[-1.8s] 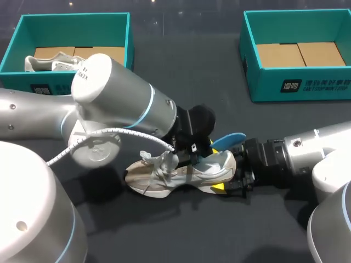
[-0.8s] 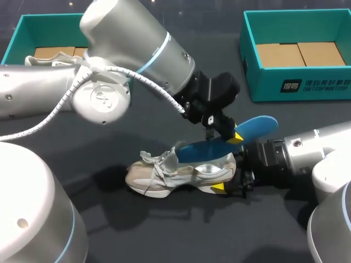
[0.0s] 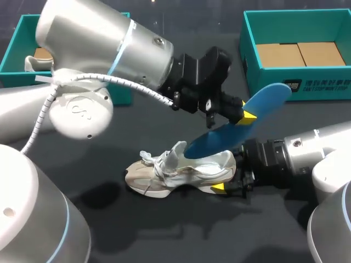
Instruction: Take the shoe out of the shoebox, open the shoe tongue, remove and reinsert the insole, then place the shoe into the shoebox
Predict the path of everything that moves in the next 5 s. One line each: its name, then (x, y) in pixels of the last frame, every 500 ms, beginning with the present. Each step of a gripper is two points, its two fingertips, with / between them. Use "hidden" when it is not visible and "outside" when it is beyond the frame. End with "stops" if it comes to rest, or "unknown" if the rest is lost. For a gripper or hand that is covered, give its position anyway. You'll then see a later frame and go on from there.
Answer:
blue and black insole: (237, 123) (223, 101) (208, 80) (184, 73) (167, 82) (160, 96) (157, 104) stops
robot's left gripper: (252, 119)/(252, 120) (248, 94)/(249, 96) (219, 75)/(218, 76) (192, 64)/(192, 66) (175, 71)/(175, 73) (169, 88)/(169, 89) (161, 94)/(161, 95) stops
robot's right gripper: (212, 188)/(210, 165) (212, 188)/(210, 165) (212, 188)/(210, 165) (212, 188)/(210, 165) (212, 188)/(210, 165) (212, 188)/(210, 165) (212, 188)/(210, 165) (212, 188)/(210, 165) (212, 188)/(211, 163) (219, 188)/(217, 163) (222, 185)/(221, 159)

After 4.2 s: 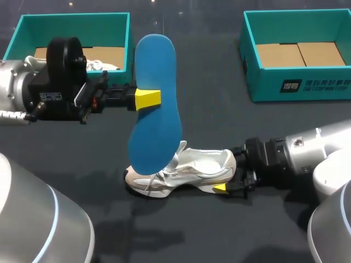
robot's right gripper: (214, 189)/(213, 163) (221, 186)/(219, 161) (222, 184)/(221, 159) (216, 182)/(220, 159) (209, 179)/(221, 159) (206, 178)/(217, 156) (204, 169)/(213, 145) (202, 169)/(209, 145) (197, 168)/(203, 145) (198, 170)/(201, 155) (199, 165)/(199, 164)

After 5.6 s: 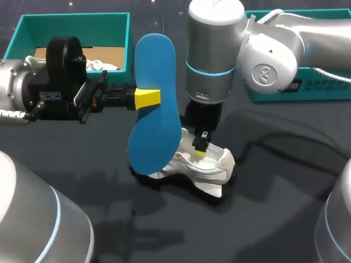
white and beige sneaker: (184, 162) (191, 158) (196, 157) (199, 158) (200, 159) (196, 162) stops
robot's right gripper: (201, 157)/(201, 156) (209, 160)/(210, 159) (215, 164)/(216, 164) (215, 163)/(216, 163) (212, 167)/(213, 167) (208, 170)/(209, 170) (206, 174)/(208, 174) (196, 169)/(218, 171) (198, 156)/(225, 161) (216, 144)/(238, 150) (223, 126)/(237, 133)

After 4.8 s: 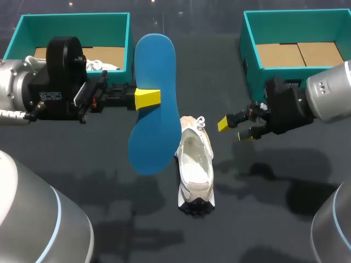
blue and black insole: (155, 106) (155, 106) (155, 106) (157, 98) (161, 98) (169, 95) (178, 92) (184, 98) (190, 91) (194, 90) (196, 93)
robot's left gripper: (160, 95)/(160, 96) (160, 95)/(160, 96) (160, 95)/(160, 96) (161, 96)/(161, 98) (166, 99)/(166, 101) (179, 101)/(179, 103) (185, 99)/(184, 101) (190, 105)/(190, 106) (196, 101)/(196, 103) (201, 101)/(200, 102) (204, 104)/(204, 105)
robot's right gripper: (219, 128)/(237, 137) (230, 116)/(241, 127) (234, 108)/(240, 124) (234, 95)/(233, 116) (232, 87)/(230, 110) (231, 81)/(228, 106) (231, 77)/(224, 105) (227, 74)/(220, 102) (210, 75)/(205, 105) (204, 75)/(201, 105) (197, 82)/(196, 100)

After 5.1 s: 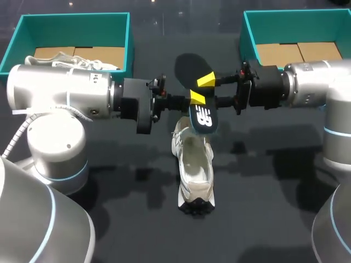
blue and black insole: (197, 93) (196, 92) (196, 94) (197, 96) (198, 94) (198, 98) (196, 103) (196, 106) (195, 110) stops
robot's left gripper: (204, 103)/(204, 104) (203, 105)/(203, 106) (203, 105)/(203, 106) (204, 105)/(204, 106) (204, 103)/(203, 108) (183, 84)/(174, 108) (172, 74)/(160, 99) (176, 60)/(152, 81) (190, 43)/(163, 66) (206, 39)/(173, 57) (215, 44)/(179, 53)
robot's right gripper: (197, 85)/(196, 99) (195, 87)/(195, 96) (196, 86)/(195, 94) (196, 87)/(195, 94) (197, 91)/(197, 92) (197, 96)/(197, 98) (196, 99)/(196, 100) (195, 107)/(194, 109) stops

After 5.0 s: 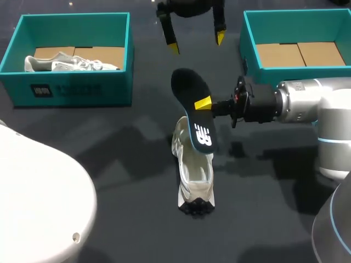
blue and black insole: (195, 110) (195, 110) (195, 110) (195, 110) (195, 110) (195, 110) (195, 110) (193, 106) (190, 110) stops
robot's left gripper: (215, 44)/(179, 53) (219, 49)/(183, 51) (203, 53)/(167, 60) (189, 53)/(155, 69) (177, 67)/(147, 87) (171, 74)/(147, 98) (164, 83)/(149, 109) (163, 85)/(159, 112) (171, 86)/(172, 111) (178, 90)/(176, 110) (184, 96)/(181, 107)
robot's right gripper: (195, 107)/(194, 109) (194, 107)/(194, 109) (194, 107)/(194, 109) (194, 107)/(194, 109) (194, 107)/(194, 109) (194, 107)/(194, 109) (194, 107)/(194, 109) (192, 103)/(192, 105) (188, 106)/(188, 108) stops

